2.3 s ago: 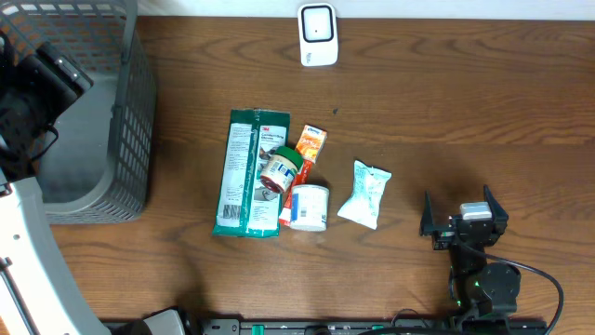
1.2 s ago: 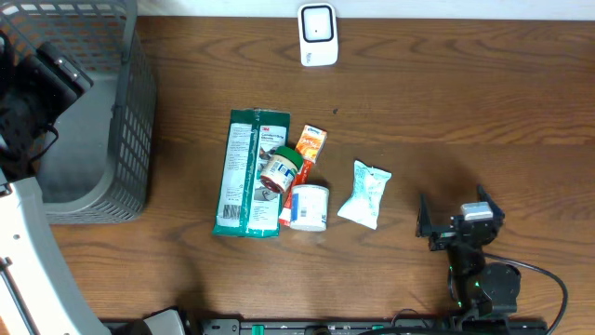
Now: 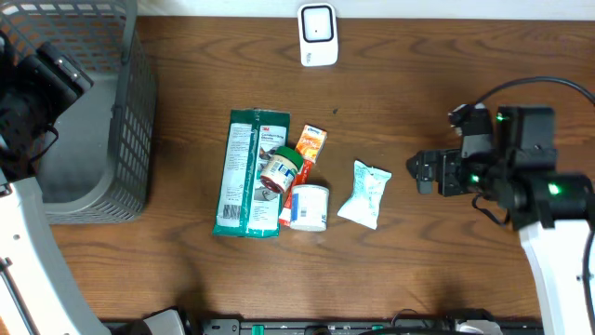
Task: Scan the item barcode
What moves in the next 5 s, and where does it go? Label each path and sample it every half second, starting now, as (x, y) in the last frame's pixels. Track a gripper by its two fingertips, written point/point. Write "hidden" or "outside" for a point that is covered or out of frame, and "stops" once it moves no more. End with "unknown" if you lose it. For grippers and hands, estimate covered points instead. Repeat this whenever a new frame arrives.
robot's right gripper: (408, 164)/(454, 159) (397, 170)/(439, 170) (390, 167)/(430, 171) (397, 157)/(434, 166) (398, 158)/(434, 168) (393, 173)/(429, 183) (384, 174)/(417, 182) (370, 182)/(392, 185) (369, 166)/(369, 166) (377, 187)/(377, 187) (377, 185)/(377, 185)

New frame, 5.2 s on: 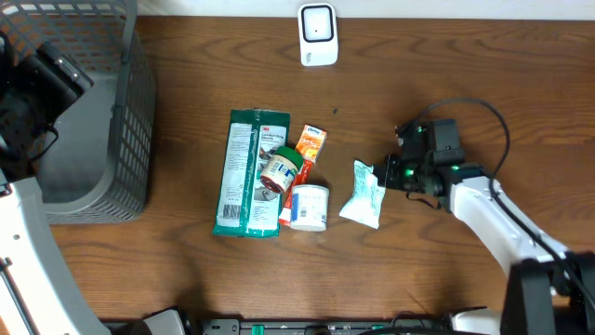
mint green wipes packet: (365, 195) (365, 194) (365, 194) (365, 195) (364, 196) (366, 200) (381, 204) (382, 204) (382, 204) (378, 202) (375, 200)
robot's right gripper: (374, 170)/(374, 170) (371, 187)/(371, 187) (359, 169)/(379, 174) (365, 176)/(386, 183) (357, 175)/(375, 181) (366, 190)/(367, 190) (386, 188)/(399, 195) (384, 180)/(414, 192) (380, 195)/(386, 197) (382, 186)/(382, 186) (376, 184)/(376, 184)

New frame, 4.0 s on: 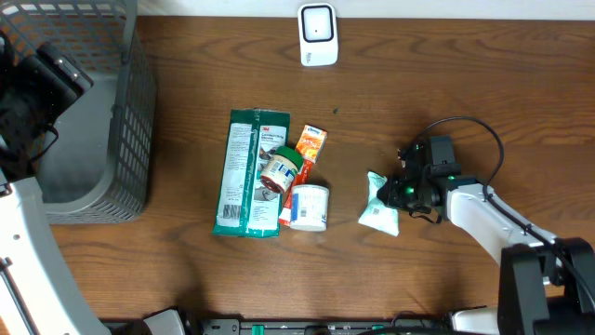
mint green wipes packet: (382, 204) (378, 202) (374, 199) (366, 202) (367, 201) (373, 199) (378, 197) (389, 193) (407, 175) (403, 170) (399, 141)
robot's right gripper: (381, 195)/(384, 195) (383, 185)/(383, 185) (374, 186)/(374, 186) (362, 193)/(362, 193) (364, 190)/(364, 190) (372, 185)/(373, 185) (377, 185)/(377, 185) (388, 185)/(389, 185) (408, 158)/(408, 158) (401, 156)/(402, 156) (395, 138)/(395, 138)

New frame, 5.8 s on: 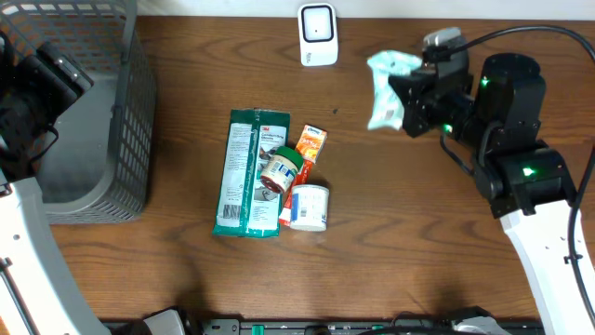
mint green wipes packet: (393, 90) (377, 41) hidden hidden (320, 8) (319, 11) (319, 13) (318, 16) hidden hidden hidden
robot's right gripper: (390, 74)/(391, 74) (379, 28)/(380, 27) outside outside outside (301, 7)/(301, 7) (308, 2)/(308, 2) (314, 7)/(314, 7) (316, 10)/(316, 10) (317, 9)/(317, 9) outside

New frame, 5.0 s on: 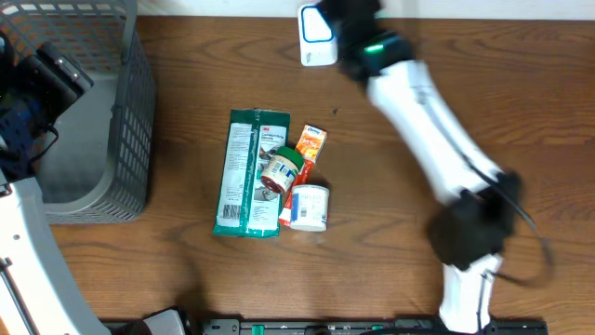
mint green wipes packet: hidden (498, 87) (499, 143) (499, 157) stops
robot's right gripper: outside (488, 61)/(488, 61) (495, 146)/(501, 148) (488, 131)/(531, 140) (479, 74)/(521, 85) (388, 93)/(428, 92) (313, 122)/(350, 116) (289, 141)/(327, 135) (292, 140)/(331, 139) (306, 136)/(334, 140) (303, 133)/(331, 139)

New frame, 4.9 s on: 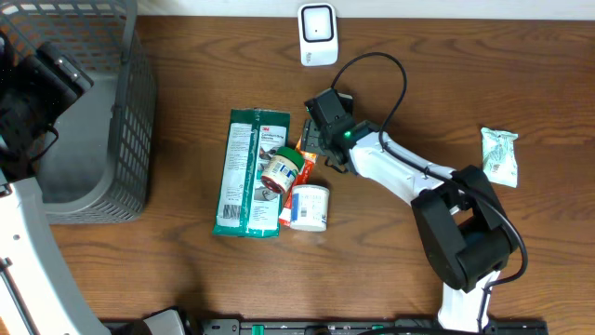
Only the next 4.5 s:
small orange packet: (311, 143) hidden (346, 155) (350, 159) (349, 157) (349, 157) hidden hidden (348, 159) (349, 160)
white tub with blue label: (310, 207) (311, 207) (316, 208) (324, 209) (329, 209) (327, 210) (312, 210) stops
robot's right gripper: (306, 134)/(334, 140) (310, 142)/(335, 147) (344, 149)/(373, 155) (343, 148)/(374, 154) (361, 171)/(369, 172) (348, 189)/(354, 190) (343, 161)/(346, 161) (348, 157)/(349, 157) (339, 141)/(341, 141) (333, 157)/(333, 157)

